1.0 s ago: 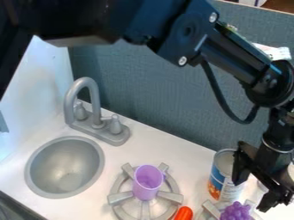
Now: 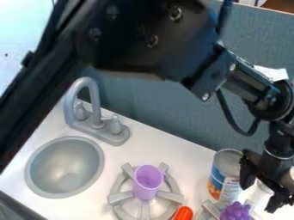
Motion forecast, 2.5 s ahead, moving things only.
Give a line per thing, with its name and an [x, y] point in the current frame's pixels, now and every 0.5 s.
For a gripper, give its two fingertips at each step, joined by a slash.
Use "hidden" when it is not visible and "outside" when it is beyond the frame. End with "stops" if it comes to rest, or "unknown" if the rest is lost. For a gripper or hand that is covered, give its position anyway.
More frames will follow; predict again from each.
tin can with blue and white label: [227, 176] [210, 167] [193, 159] [180, 152] stops
black robot gripper: [244, 188]/[269, 211] [225, 176]/[251, 196] [206, 163]/[233, 180] [188, 153]/[216, 167] [172, 150]/[200, 164] [156, 146]/[185, 160]

